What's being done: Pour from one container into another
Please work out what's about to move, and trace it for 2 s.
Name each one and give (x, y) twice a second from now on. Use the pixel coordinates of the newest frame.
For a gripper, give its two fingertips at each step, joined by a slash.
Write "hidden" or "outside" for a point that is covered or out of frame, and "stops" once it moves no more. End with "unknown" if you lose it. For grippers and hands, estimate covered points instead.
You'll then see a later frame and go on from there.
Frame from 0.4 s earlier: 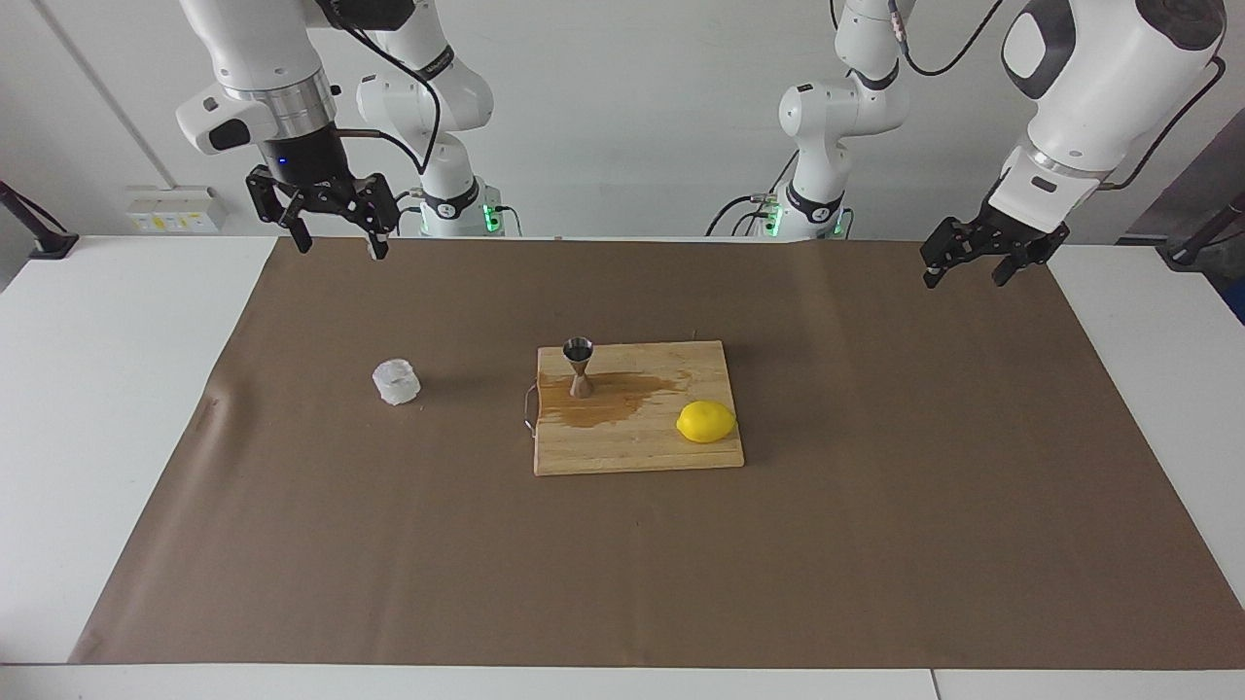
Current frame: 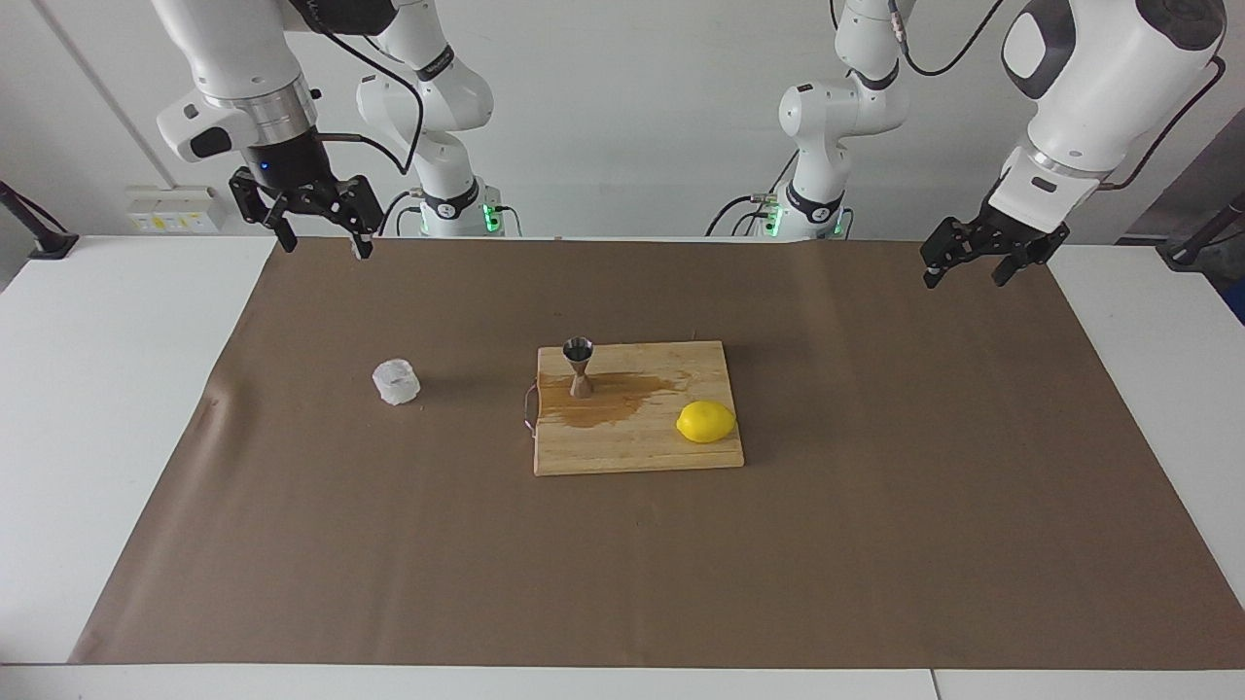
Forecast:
robot's right gripper: (294, 247)/(365, 253) (272, 252)/(343, 259) (268, 251)/(338, 257) (278, 252)/(349, 257) (287, 254)/(359, 257)

